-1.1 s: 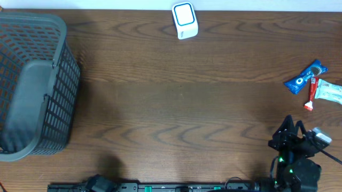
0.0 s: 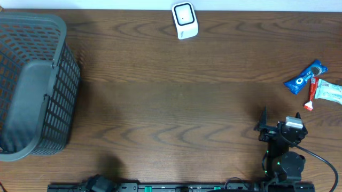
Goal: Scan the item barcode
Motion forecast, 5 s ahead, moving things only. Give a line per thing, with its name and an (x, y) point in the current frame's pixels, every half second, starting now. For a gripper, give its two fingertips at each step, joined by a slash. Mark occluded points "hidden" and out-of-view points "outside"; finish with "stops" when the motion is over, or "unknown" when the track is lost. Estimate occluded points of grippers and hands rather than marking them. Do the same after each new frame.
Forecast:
robot's left gripper: outside outside outside outside outside (24, 124)/(59, 107) (65, 103)/(97, 98) (86, 105)/(116, 105) (87, 109)/(116, 108) stops
robot's right gripper: (265, 107)/(294, 112) (262, 107)/(292, 111) (257, 108)/(288, 109) stops

